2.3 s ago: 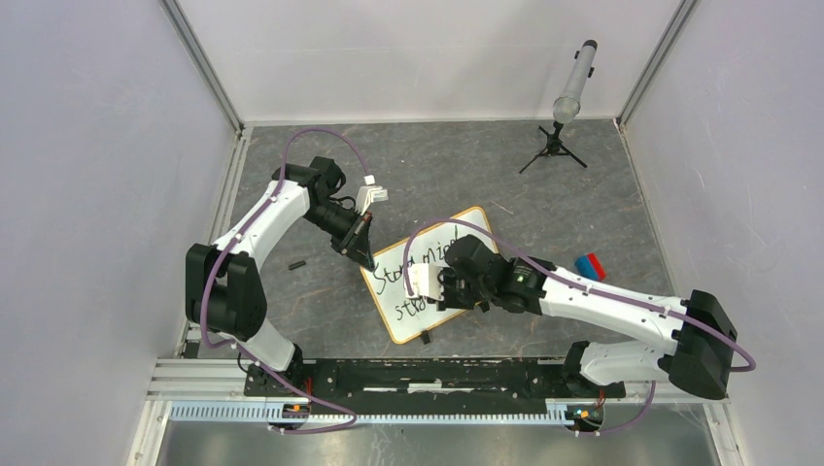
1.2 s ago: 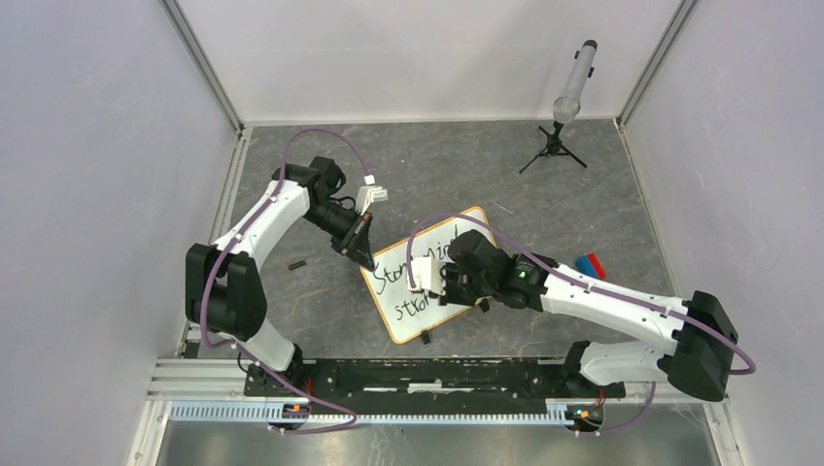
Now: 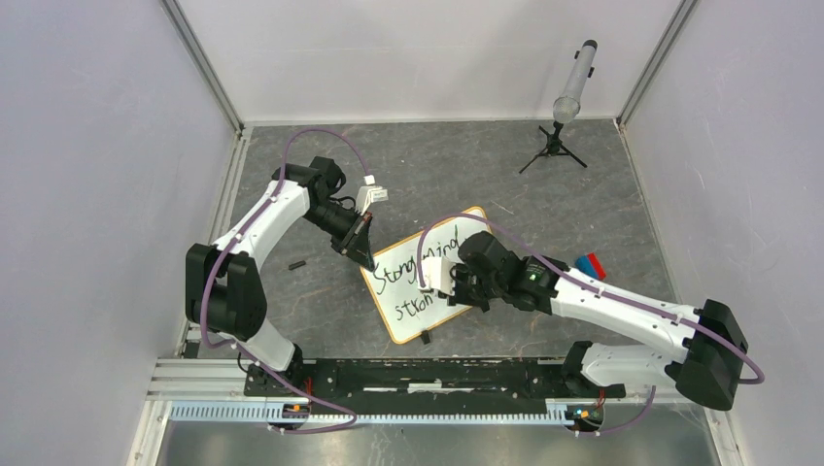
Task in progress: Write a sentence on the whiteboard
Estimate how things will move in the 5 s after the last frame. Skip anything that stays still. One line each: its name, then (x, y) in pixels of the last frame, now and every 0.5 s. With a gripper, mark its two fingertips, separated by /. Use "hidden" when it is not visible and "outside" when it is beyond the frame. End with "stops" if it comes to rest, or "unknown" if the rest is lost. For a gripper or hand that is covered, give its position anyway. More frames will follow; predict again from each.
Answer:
whiteboard marker: (451, 296) (447, 294) (447, 296) (448, 296) (448, 292) hidden hidden (460, 291) (475, 285) stops
robot's right gripper: (450, 293)/(450, 291) (449, 288)/(449, 286) (448, 293)/(448, 290) (451, 293)/(451, 290) (451, 288)/(451, 286) (455, 308)/(455, 306) (445, 305)/(445, 303) (455, 295)/(456, 292) (470, 287)/(471, 284) (470, 286)/(470, 284) (469, 279)/(469, 277)

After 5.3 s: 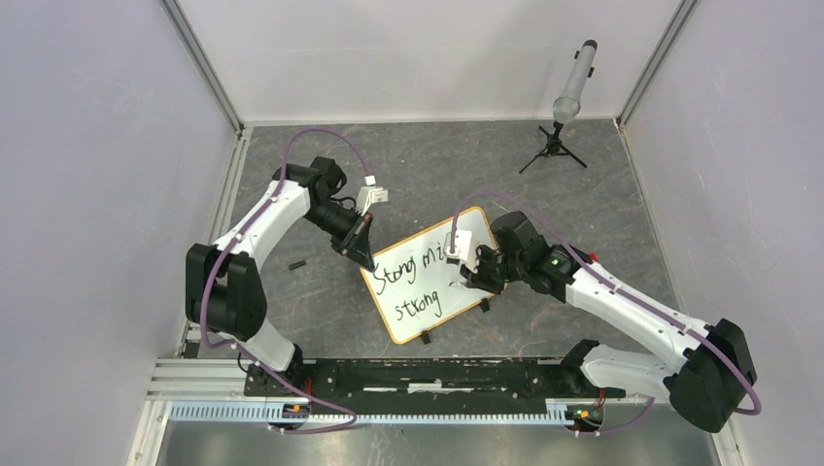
robot's right gripper: (466, 282)/(466, 279) (466, 287)/(466, 284) (472, 286)/(472, 284) (467, 296)/(467, 294) (468, 286)/(469, 283) (474, 280)/(474, 278) (475, 287)/(476, 285) (481, 286)/(481, 283) (477, 278)/(477, 276) (471, 280)/(471, 278) (482, 277)/(483, 274)

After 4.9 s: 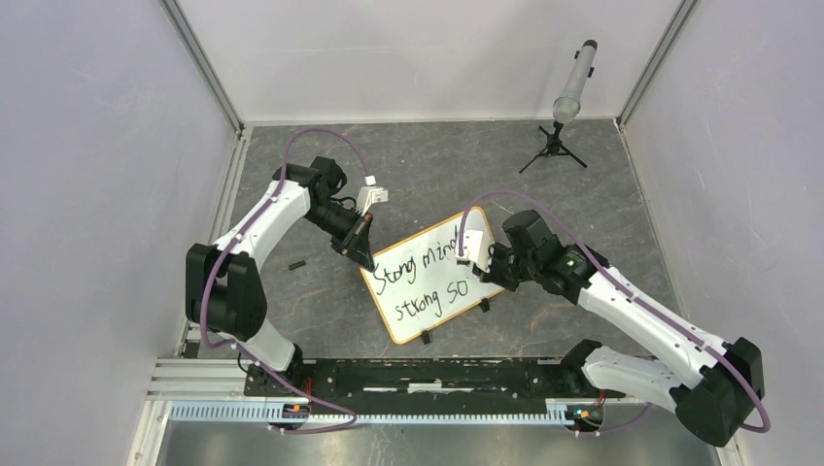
robot's right gripper: (482, 276)/(482, 274) (482, 276)/(482, 274) (486, 278)/(487, 276) (489, 285)/(489, 282) (492, 272)/(493, 269) (493, 274)/(494, 272) (498, 282)/(498, 280) (494, 261)/(494, 258) (495, 265)/(496, 263) (501, 279)/(502, 277) (503, 273)/(503, 271)

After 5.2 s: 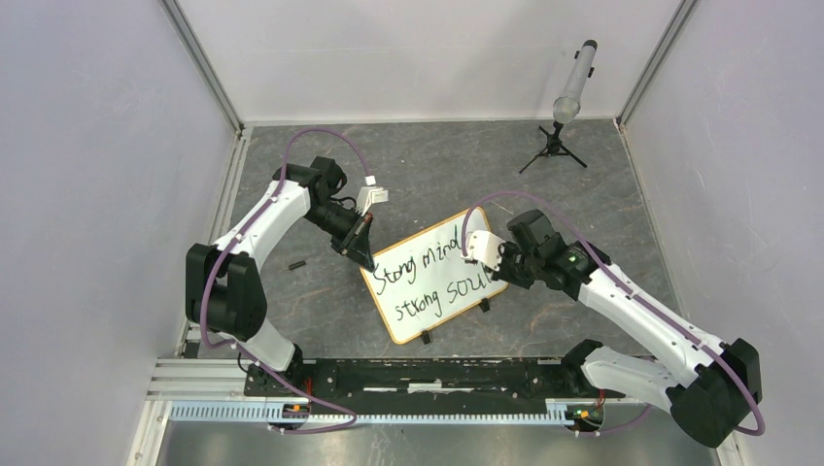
whiteboard marker: (496, 274) (494, 274) (490, 264) (477, 259) (469, 259) (467, 259) (466, 259) (464, 252) (457, 237) (451, 244) (445, 251)
black marker cap: (297, 265) (297, 265) (297, 265) (297, 265) (297, 265) (297, 265) (297, 265) (297, 250) (318, 222) (345, 237) (372, 253)
robot's left gripper: (373, 268)/(373, 268) (373, 268)/(373, 268) (362, 253)/(372, 262) (276, 223)/(295, 233) (278, 252)/(291, 267) (287, 259)/(295, 274) (291, 262)/(295, 271) (295, 270)/(295, 270) (313, 225)/(313, 225) (371, 261)/(371, 261) (382, 267)/(382, 267)
robot's right gripper: (504, 272)/(505, 270) (506, 276)/(507, 274) (491, 259)/(491, 257) (471, 256)/(472, 254) (460, 256)/(461, 253) (459, 257)/(459, 255) (458, 257)/(459, 255) (457, 253)/(458, 251) (450, 235)/(451, 233) (439, 241)/(439, 239) (437, 252)/(437, 250)

